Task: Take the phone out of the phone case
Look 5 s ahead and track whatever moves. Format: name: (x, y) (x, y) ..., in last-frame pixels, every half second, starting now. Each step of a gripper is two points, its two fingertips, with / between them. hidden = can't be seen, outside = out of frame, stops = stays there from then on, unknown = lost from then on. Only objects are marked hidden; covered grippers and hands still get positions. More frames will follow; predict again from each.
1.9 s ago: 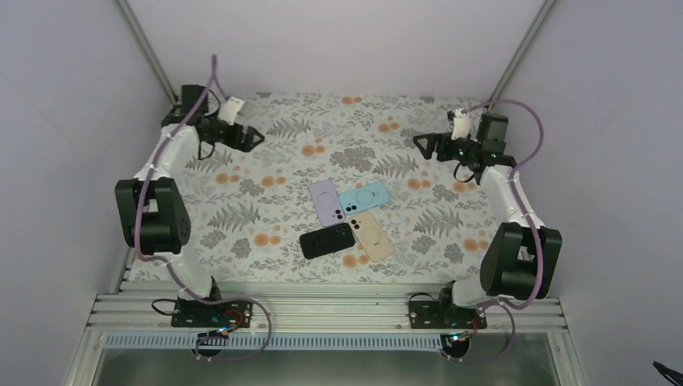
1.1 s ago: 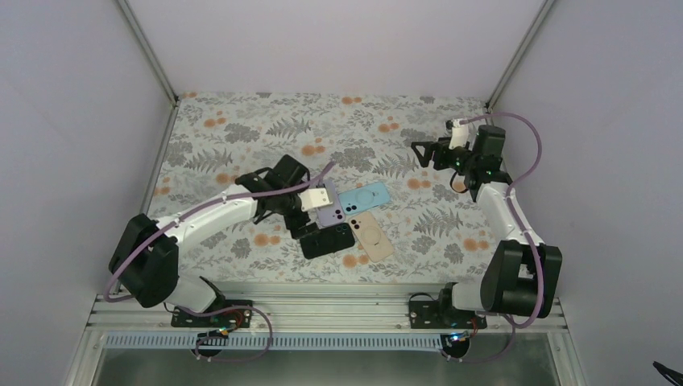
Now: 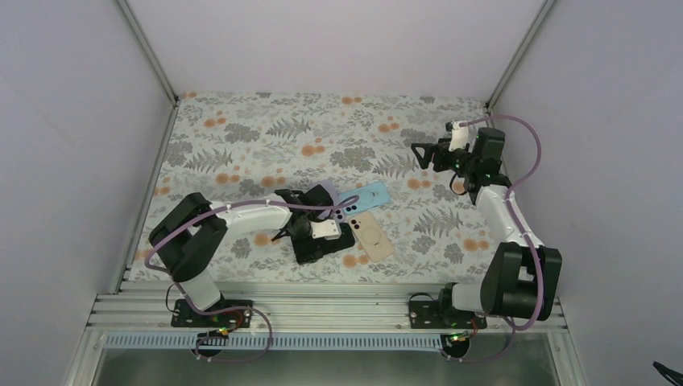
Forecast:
dark smartphone: (324, 243) (328, 242) (327, 242) (327, 242) (331, 234) (342, 200) (355, 155) (359, 152) (363, 148) (369, 138) (381, 139)
black phone case: (324, 243) (328, 242) (327, 242) (327, 242) (331, 234) (342, 200) (355, 155) (359, 152) (363, 148) (369, 138) (381, 139)
robot's left gripper: (306, 232)/(314, 262) (316, 229)/(323, 257) (318, 234)/(323, 257) (320, 231)/(327, 259) (322, 231)/(328, 254) (331, 183)/(342, 208) (347, 141)/(360, 167) (350, 141)/(363, 167) (355, 138)/(366, 164) (357, 121)/(370, 154) (368, 117)/(377, 157)
robot's right gripper: (412, 146)/(438, 141) (413, 145)/(439, 140) (413, 147)/(438, 142) (413, 146)/(439, 141) (414, 137)/(439, 131) (414, 119)/(436, 113) (393, 136)/(404, 137) (380, 142)/(387, 142) (381, 139)/(384, 140) (386, 128)/(387, 129) (408, 132)/(408, 133)

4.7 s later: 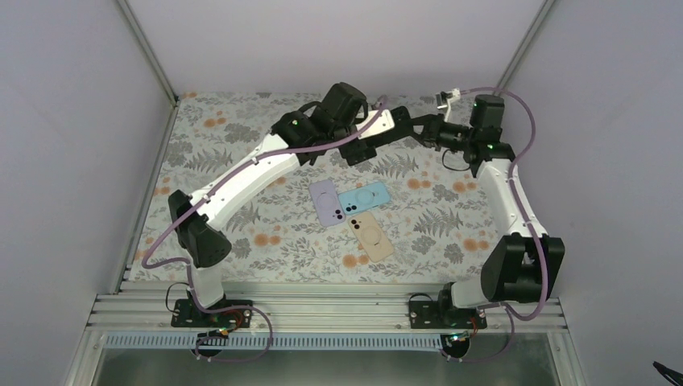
dark smartphone: (377, 134) (385, 143) (384, 149) (385, 150) (378, 130) (370, 110) (365, 91) (372, 82) (379, 72) (385, 64) (385, 67)
black phone case: (377, 134) (385, 143) (384, 149) (385, 150) (378, 130) (370, 110) (365, 91) (372, 82) (379, 72) (385, 64) (385, 67)
robot's left gripper: (358, 111)/(373, 148) (379, 136)/(380, 174) (374, 155)/(369, 176) (374, 153)/(372, 159) (373, 149)/(372, 153) (365, 123)/(366, 128) (356, 95)/(359, 98) (343, 67)/(345, 69) (366, 79)/(366, 81) stops
robot's right gripper: (401, 124)/(401, 126) (406, 142)/(407, 144) (406, 148)/(405, 150) (405, 149)/(405, 152) (410, 129)/(408, 151) (433, 89)/(438, 101) (431, 78)/(439, 77) (398, 66)/(403, 59) (385, 57)/(386, 54) (385, 63)/(385, 62) (384, 67)/(384, 67)

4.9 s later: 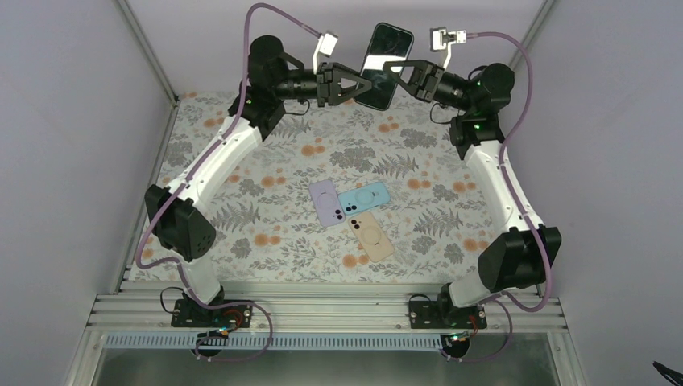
dark smartphone: (384, 66) (387, 75) (391, 77) (395, 77) (397, 78) (398, 78) (400, 78) (402, 79) (399, 81) (391, 89) (383, 100)
black phone case: (384, 66) (387, 75) (391, 77) (395, 77) (397, 78) (398, 78) (400, 78) (402, 79) (399, 81) (391, 89) (383, 100)
robot's left gripper: (369, 81)/(370, 84) (357, 85)/(359, 97) (366, 98)/(368, 106) (364, 99)/(365, 106) (364, 99)/(365, 107) (367, 100)/(368, 110) (367, 102)/(368, 110) (366, 102)/(367, 109) (364, 103)/(365, 109) (361, 106)/(364, 112) (362, 111)/(364, 117)
robot's right gripper: (385, 65)/(384, 65) (390, 75)/(389, 75) (393, 75)/(392, 75) (399, 77)/(398, 77) (400, 77)/(399, 77) (400, 77)/(399, 77) (402, 78)/(401, 78) (405, 78)/(404, 78) (399, 80)/(398, 79) (390, 91)/(390, 90) (385, 102)/(384, 101)

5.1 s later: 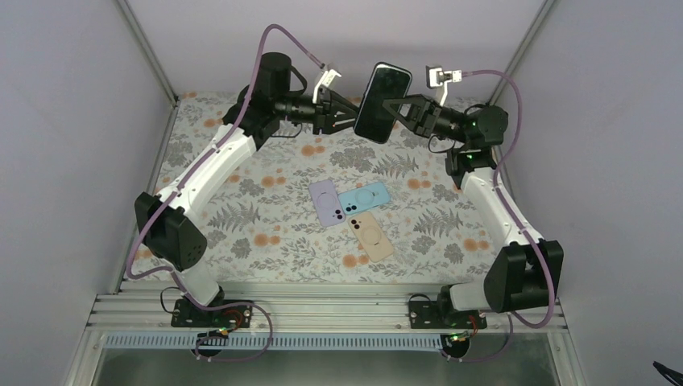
dark smartphone: (382, 102) (375, 108) (369, 113) (365, 116) (362, 110) (353, 103) (342, 103) (341, 117) stops
black phone case: (382, 102) (375, 108) (369, 113) (365, 116) (362, 110) (353, 103) (342, 103) (341, 117) stops
robot's left gripper: (362, 113)/(363, 119) (360, 115)/(362, 122) (361, 120)/(362, 126) (361, 122)/(361, 124) (359, 115)/(359, 116) (349, 110)/(350, 110) (340, 109)/(341, 108) (340, 122)/(341, 120) stops
robot's right gripper: (382, 104)/(381, 104) (372, 111)/(372, 109) (366, 122)/(366, 121) (362, 120)/(362, 119) (366, 103)/(364, 103) (374, 90)/(380, 88) (359, 99)/(378, 85) (331, 125)/(350, 104) (330, 136)/(350, 115) (333, 134)/(351, 116) (334, 129)/(355, 109)

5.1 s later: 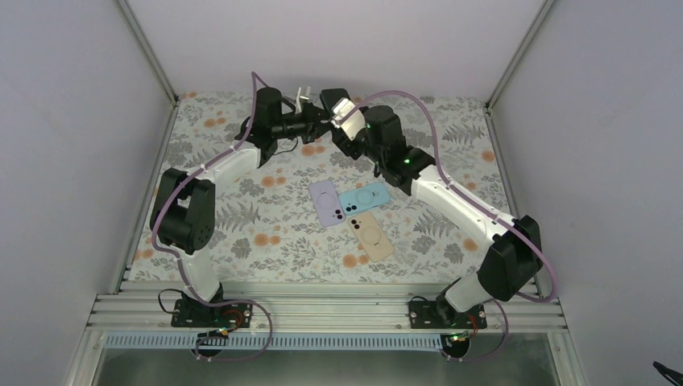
dark smartphone: (340, 114) (342, 114) (342, 112) (342, 108) (349, 96) (352, 94) (352, 96) stops
black phone case: (340, 114) (341, 114) (341, 113) (339, 116) (324, 121) (320, 130) (323, 137) (325, 144) (325, 151) stops
robot's left gripper: (340, 120)/(340, 118) (339, 122)/(340, 120) (339, 122)/(340, 120) (340, 122)/(341, 120) (321, 125)/(322, 123) (318, 134)/(319, 133) (320, 140)/(321, 139) (322, 152)/(324, 151) (323, 156)/(325, 155) (317, 159)/(323, 158) (309, 154)/(325, 151)
robot's right gripper: (335, 130)/(354, 111) (338, 131)/(355, 113) (347, 122)/(355, 113) (350, 117)/(352, 116) (361, 102)/(363, 100) (362, 106)/(363, 104) (361, 107)/(362, 106) stops

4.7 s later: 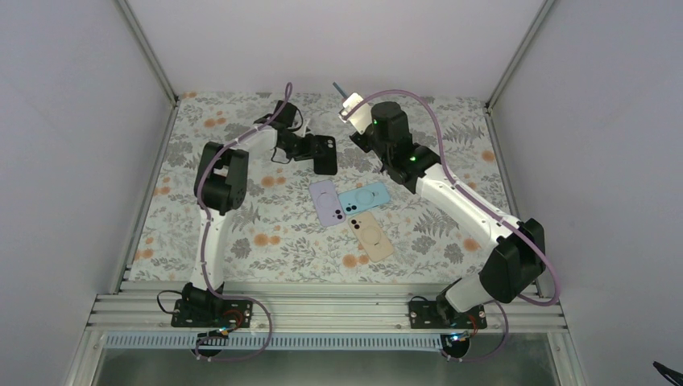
dark smartphone: (350, 100) (350, 100) (352, 94) (349, 98) (342, 106) (339, 110) (336, 115) (333, 119) (332, 126) (331, 132) (338, 140)
robot's left gripper: (314, 157)/(324, 155) (302, 152)/(323, 148) (282, 87)/(299, 81) (299, 92)/(307, 83) (318, 101)/(325, 93) (327, 106)/(332, 100) (330, 107)/(331, 105) (324, 107)/(325, 106) (321, 110)/(322, 110) (321, 118)/(321, 118) (334, 130)/(335, 131)
robot's right gripper: (360, 112)/(361, 111) (360, 112)/(361, 111) (359, 102)/(360, 101) (353, 112)/(354, 111) (345, 121)/(346, 120) (342, 125)/(342, 124) (341, 132)/(343, 128) (329, 150)/(341, 122) (310, 171)/(324, 135) (342, 143)/(359, 120) (352, 145)/(358, 136)

